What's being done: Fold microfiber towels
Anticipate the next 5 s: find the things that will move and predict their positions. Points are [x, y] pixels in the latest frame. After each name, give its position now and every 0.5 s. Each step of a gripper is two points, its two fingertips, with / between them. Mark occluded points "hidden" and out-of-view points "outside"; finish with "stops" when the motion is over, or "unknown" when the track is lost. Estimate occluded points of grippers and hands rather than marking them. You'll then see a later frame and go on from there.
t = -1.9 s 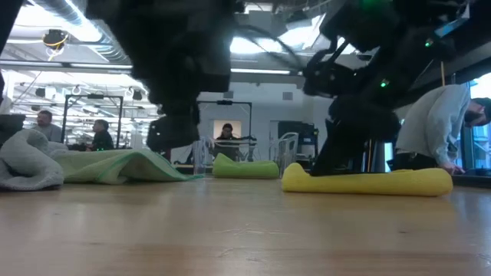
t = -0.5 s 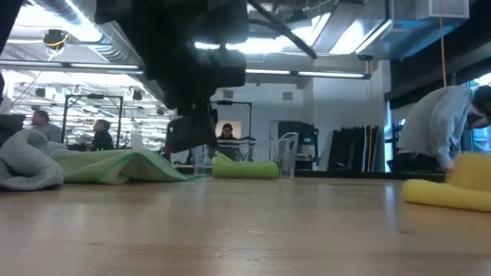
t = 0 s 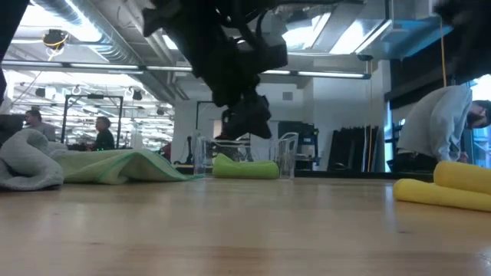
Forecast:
yellow microfiber towel: [463, 189] [463, 189] [463, 189] [462, 189] [446, 190] [433, 190] [422, 189] [410, 188] [404, 188] [397, 188] [394, 188]
robot's left gripper: [265, 125]/[269, 137] [268, 129]/[274, 140] [268, 128]/[274, 140] [266, 129]/[272, 141] [268, 131]/[273, 142] [263, 134]/[268, 146] [261, 135]/[265, 147] [255, 138]/[259, 150] [255, 138]/[259, 150] [254, 138]/[258, 150] [258, 136]/[263, 148]
robot's right gripper: outside/[466, 69] outside outside outside outside/[435, 182] [417, 165]/[369, 141] [409, 125]/[394, 127] [402, 199]/[396, 196] [410, 204]/[370, 190] [407, 175]/[365, 162] [409, 104]/[379, 112]

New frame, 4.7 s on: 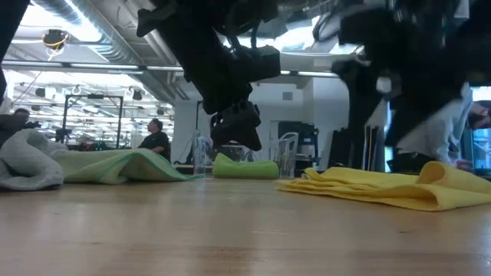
yellow microfiber towel: [394, 188] [394, 188] [394, 188] [394, 188] [394, 188] [394, 188] [394, 187] [394, 187] [393, 187] [385, 184] [380, 180]
robot's left gripper: [255, 138]/[259, 150] [283, 133]/[286, 144] [308, 136]/[299, 150] [335, 155]/[326, 173] [323, 157]/[310, 172] [325, 171]/[313, 187] [334, 170]/[324, 187] [331, 176]/[329, 180] [326, 174]/[326, 174] [321, 143]/[321, 143] [313, 142]/[313, 142]
robot's right gripper: [394, 140]/[357, 131] [489, 114]/[441, 120] outside outside/[467, 123] outside/[486, 139] outside/[471, 132] outside/[458, 124] outside/[455, 122] outside/[452, 121] outside/[452, 121] [470, 166]/[429, 143]

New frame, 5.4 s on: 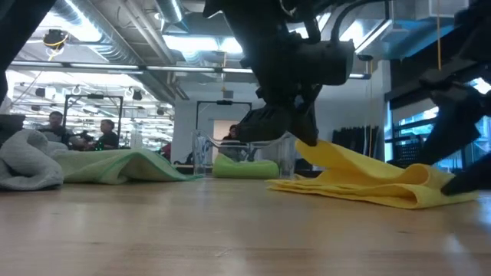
yellow microfiber towel: [376, 180] [376, 180] [374, 180] [376, 176] [381, 164] [377, 169] [369, 179] [360, 186] [339, 187] [326, 186] [321, 184]
robot's left gripper: [313, 144]/[313, 144] [314, 145]/[314, 145] [314, 146]/[314, 146] [313, 147]/[313, 147] [306, 149]/[306, 149] [296, 148]/[296, 148] [282, 154]/[282, 154] [283, 171]/[283, 171] [258, 188]/[258, 188] [258, 166]/[258, 166] [271, 140]/[271, 140]
robot's right gripper: [454, 186]/[421, 163] [444, 188]/[414, 164] [441, 182]/[427, 172] [410, 147]/[409, 146] [381, 104]/[381, 103] [378, 113]/[377, 111] [397, 147]/[392, 144] [408, 178]/[402, 176] [428, 187]/[406, 178] [426, 176]/[402, 163] [445, 177]/[425, 162]

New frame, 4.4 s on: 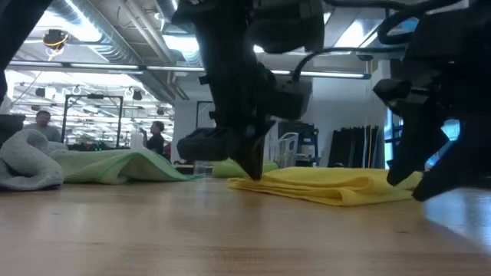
yellow microfiber towel: [328, 186] [322, 184] [317, 182] [311, 180] [304, 182] [304, 185] [304, 185] [304, 185] [307, 185] [311, 186] [328, 180]
robot's left gripper: [256, 179]/[256, 179] [274, 141]/[274, 141] [259, 138]/[259, 138] [251, 148]/[251, 148] [241, 156]/[241, 156] [244, 152]/[238, 161] [315, 136]/[310, 148] [299, 167]/[295, 179] [299, 191]/[295, 205] [298, 192]/[294, 206] [314, 190]/[311, 205]
robot's right gripper: [426, 190]/[399, 176] [446, 170]/[427, 158] [424, 171]/[404, 153] [390, 158]/[372, 142] [388, 196]/[367, 175] [394, 192]/[374, 174] [398, 192]/[382, 175] [390, 204]/[375, 187] [384, 210]/[368, 192] [373, 203]/[370, 199] [367, 167]/[366, 166]

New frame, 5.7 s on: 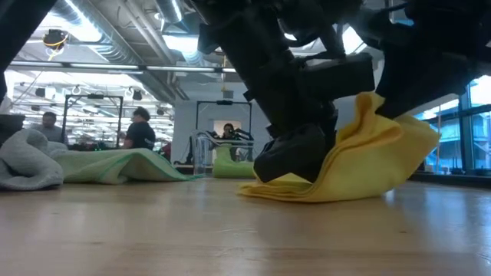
yellow microfiber towel: [355, 160] [344, 159] [332, 158] [321, 157] [349, 144] [378, 130] [404, 134] [366, 147] [292, 182] [224, 160] [226, 167]
robot's left gripper: [343, 185]/[341, 202] [365, 160]/[364, 181] [332, 114]/[330, 137] [260, 67]/[258, 87] [223, 68]/[224, 88] [210, 99]/[212, 119] [259, 151]/[257, 169] [242, 105]/[244, 120] [207, 69]/[211, 82] [188, 71]/[194, 81] [202, 134]/[204, 144]
robot's right gripper: [371, 117]/[370, 117] [390, 122]/[389, 121] [367, 113]/[365, 112] [344, 113]/[343, 112] [388, 112]/[386, 111] [449, 96]/[448, 96] [487, 13]/[485, 14] [393, 41]/[391, 41] [328, 138]/[327, 137] [285, 94]/[282, 93] [293, 105]/[291, 104]

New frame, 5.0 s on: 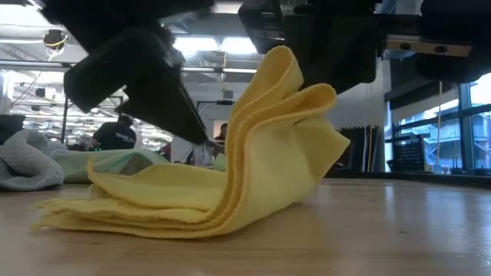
yellow microfiber towel: [226, 167] [227, 169] [227, 169] [227, 165] [238, 165] [294, 180] [350, 195] [379, 195] [388, 194] [385, 208] [385, 208]
robot's left gripper: [202, 134]/[204, 144] [201, 98]/[192, 94] [177, 168]/[164, 168] [205, 196]/[191, 198] [251, 166]/[242, 166] [299, 189]/[296, 191] [375, 191]/[388, 193] [392, 162]/[408, 163] [387, 150]/[402, 151] [391, 139]/[403, 144] [367, 137]/[375, 146]
robot's right gripper: [293, 105]/[291, 104] [300, 110]/[298, 109] [299, 109]/[297, 109] [283, 95]/[281, 94] [287, 95]/[285, 95] [311, 108]/[308, 108] [406, 150]/[403, 149] [417, 147]/[413, 146] [438, 86]/[385, 89] outside outside

